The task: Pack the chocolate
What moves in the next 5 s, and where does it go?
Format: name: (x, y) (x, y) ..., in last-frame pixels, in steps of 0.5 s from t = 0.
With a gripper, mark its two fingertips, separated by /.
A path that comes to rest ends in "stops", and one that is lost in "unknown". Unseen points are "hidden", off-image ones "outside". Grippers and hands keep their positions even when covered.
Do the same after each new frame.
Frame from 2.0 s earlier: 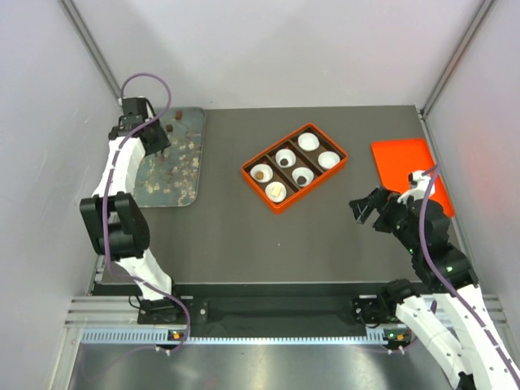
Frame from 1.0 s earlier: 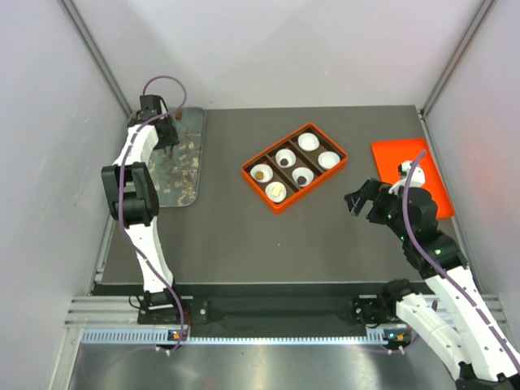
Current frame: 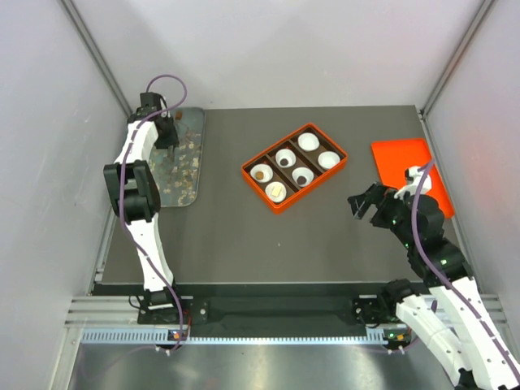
metal tongs: (171, 141) (186, 138) (239, 139) (287, 153) (302, 161) (308, 167) (308, 167) (306, 166) (297, 153) (225, 122) (175, 128)
dark square chocolate: hidden hidden (260, 123) (306, 134) (320, 145) (329, 155) (329, 158) (328, 161) stops
robot's left gripper: (170, 148)/(177, 146) (180, 149)/(187, 147) (234, 145)/(241, 145) (287, 155)/(294, 157) (297, 169)/(304, 171) (302, 172)/(308, 174) (302, 172)/(309, 175) (301, 169)/(310, 172) (295, 156)/(304, 159) (216, 125)/(226, 124) (169, 136)/(178, 133)
robot's right gripper: (350, 198)/(377, 203) (354, 200)/(380, 206) (355, 201)/(382, 207) (358, 200)/(386, 206) (360, 199)/(387, 206) (361, 199)/(388, 206) (360, 199)/(388, 206) (360, 199)/(388, 206) (359, 199)/(386, 206) (355, 200)/(382, 207) (350, 200)/(376, 206)

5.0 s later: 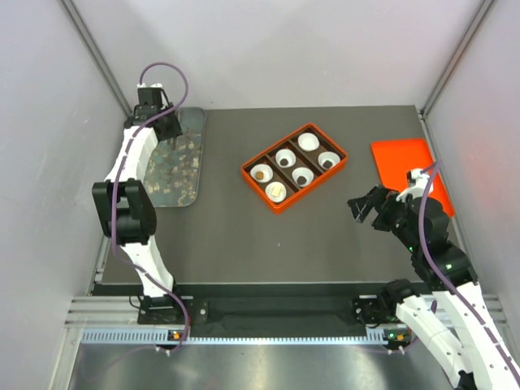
metal tongs: (175, 128) (175, 130) (178, 130) (180, 132) (181, 135) (179, 140) (187, 142) (232, 139) (279, 144) (291, 158) (291, 160)
brown rectangular chocolate: (179, 115) (179, 115) (179, 115) (179, 115) hidden (180, 123) (191, 121) (245, 115) (297, 120) (309, 139) (309, 142)
robot's left gripper: (170, 136)/(179, 133) (170, 138)/(179, 136) (172, 138)/(181, 136) (174, 139)/(184, 137) (179, 142)/(186, 140) (172, 147)/(179, 145) (173, 149)/(180, 147) (229, 147)/(236, 147) (275, 149)/(282, 150) (285, 164)/(292, 166) (284, 164)/(291, 166)
robot's right gripper: (350, 201)/(376, 206) (346, 197)/(372, 202) (344, 197)/(370, 202) (345, 199)/(371, 205) (346, 202)/(372, 207) (350, 204)/(376, 210) (353, 207)/(379, 212) (366, 198)/(394, 204) stops

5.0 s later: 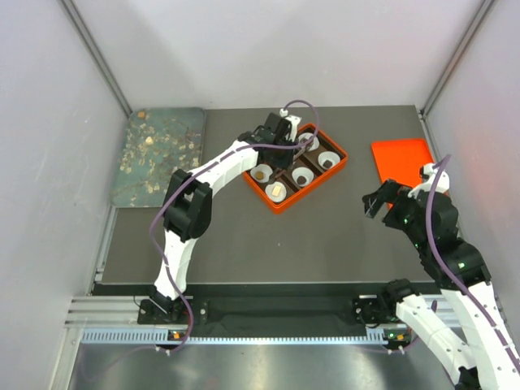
metal tongs: (291, 160) (292, 157) (294, 157) (293, 157) (266, 137) (241, 140) (221, 163) (218, 195) (225, 239) (227, 240) (231, 235)
robot's left gripper: (284, 164)/(291, 166) (285, 160)/(292, 163) (286, 160)/(294, 163) (286, 159)/(294, 162) (277, 133)/(286, 135) (218, 154)/(227, 154) (219, 173)/(227, 172) (214, 201)/(223, 199) (217, 246)/(230, 242) (218, 245)/(233, 241) (215, 234)/(240, 229)
robot's right gripper: (366, 197)/(395, 205) (365, 196)/(395, 204) (365, 195)/(395, 204) (365, 194)/(394, 202) (364, 194)/(393, 202) (362, 196)/(391, 204) (361, 199)/(389, 207) (357, 203)/(384, 210) stops

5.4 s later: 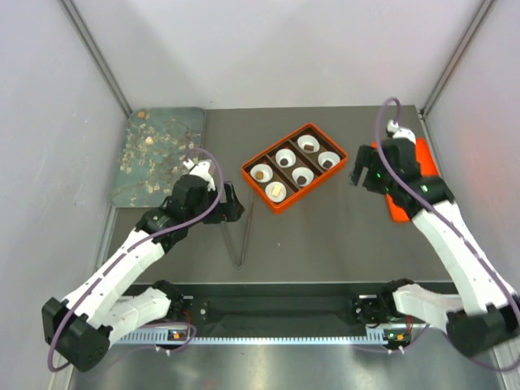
orange box lid: (412, 179) (412, 179) (412, 179) (412, 179) (410, 178) (395, 152) (345, 147) (323, 117) (316, 105) (305, 112) (306, 125)
robot's left gripper: (218, 211)/(243, 209) (228, 206)/(251, 213) (220, 206)/(243, 215) (217, 205)/(241, 215) (216, 205)/(240, 214) (229, 208)/(250, 213) (251, 181)/(267, 185) (268, 129)/(268, 129) (288, 111)/(280, 106) (307, 106)/(297, 104) (307, 114)/(298, 108)
robot's right gripper: (353, 176)/(381, 182) (382, 166)/(390, 168) (381, 172)/(390, 172) (379, 178)/(388, 177) (380, 178)/(380, 178) (378, 135)/(378, 135) (329, 140)/(329, 140) (318, 115)/(318, 115) (316, 107)/(316, 107) (306, 111)/(306, 111) (308, 125)/(308, 125)

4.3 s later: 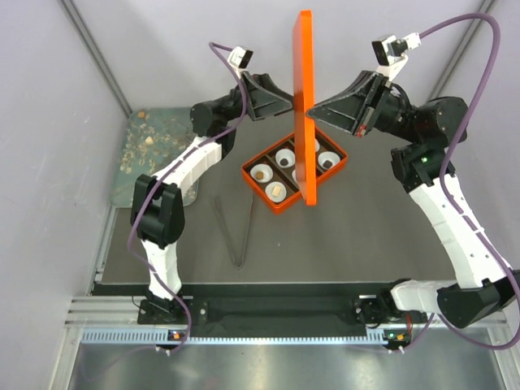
orange box lid: (305, 108) (306, 121) (312, 127) (318, 128) (321, 127) (325, 125) (334, 117) (334, 118) (329, 127) (325, 137) (325, 144)
robot's left gripper: (302, 102)/(291, 102) (308, 109)/(298, 104) (304, 116)/(298, 109) (299, 118)/(296, 112) (299, 114)/(296, 106) (305, 120)/(301, 111) (315, 119)/(309, 110) (316, 123)/(312, 114) (317, 124)/(313, 117) (317, 125)/(313, 119) (318, 137)/(314, 131)
robot's right gripper: (307, 110)/(307, 110) (303, 119)/(303, 119) (323, 128)/(323, 128) (339, 130)/(339, 130) (345, 129)/(345, 129) (349, 123)/(349, 123) (359, 96)/(359, 97) (365, 100)/(364, 100) (365, 113)/(366, 114) (359, 128)/(361, 130) (349, 144)/(350, 144)

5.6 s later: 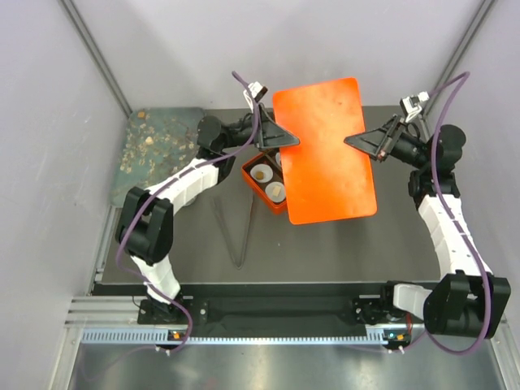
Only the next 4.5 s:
orange box lid: (325, 151) (334, 141) (314, 133) (288, 125) (290, 128) (291, 132) (287, 137) (296, 143) (305, 147) (302, 148)
robot's left gripper: (302, 143)/(297, 139) (265, 133)/(261, 125) (238, 141)/(247, 132) (242, 168)/(249, 155) (251, 164)/(257, 152) (255, 167)/(261, 154) (258, 163)/(260, 158) (266, 161)/(267, 159) (267, 174)/(269, 168) (233, 167)/(240, 159)
robot's right gripper: (348, 138)/(348, 139) (353, 126)/(353, 127) (318, 123)/(318, 125) (306, 116)/(306, 118) (307, 121)/(307, 123) (308, 125)/(308, 127) (304, 135)/(303, 137) (329, 138)/(330, 144) (341, 141)/(340, 142) (340, 139)/(340, 141)

